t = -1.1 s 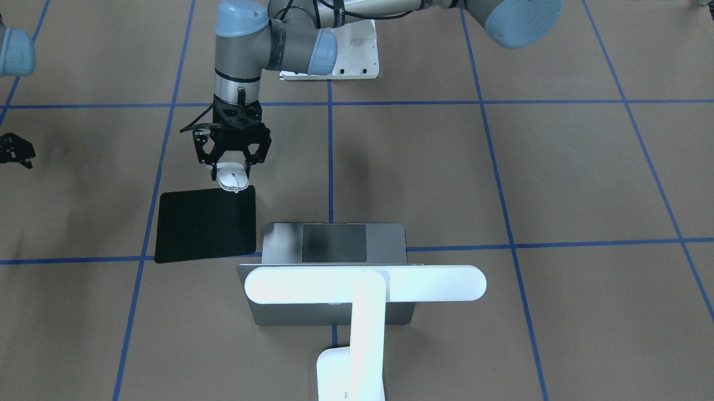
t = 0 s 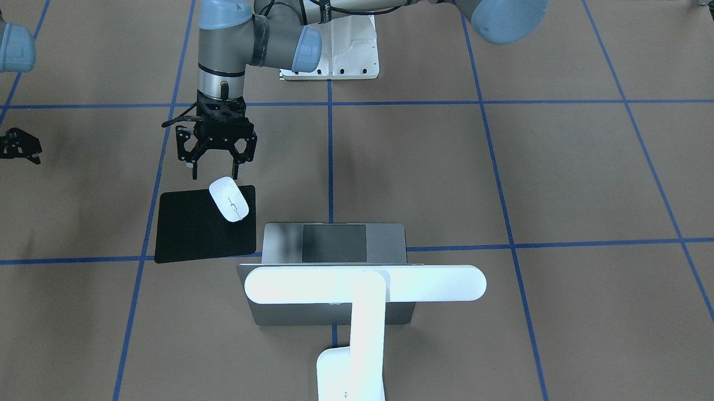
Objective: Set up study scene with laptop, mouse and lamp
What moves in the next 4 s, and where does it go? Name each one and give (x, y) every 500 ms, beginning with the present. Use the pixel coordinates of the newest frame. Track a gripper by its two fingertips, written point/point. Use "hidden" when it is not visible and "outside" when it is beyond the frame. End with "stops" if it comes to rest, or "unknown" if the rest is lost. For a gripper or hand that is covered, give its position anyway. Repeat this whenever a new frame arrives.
robot's left gripper: (232, 180)/(196, 180) (273, 172)/(238, 170) (361, 160)/(328, 159) (452, 184)/(416, 184) (561, 199)/(520, 199) (658, 197)/(610, 194) outside/(699, 197) outside outside
robot's right gripper: (35, 161)/outside (36, 162)/outside (21, 165)/outside (4, 167)/outside (3, 167)/outside (3, 169)/outside outside outside outside

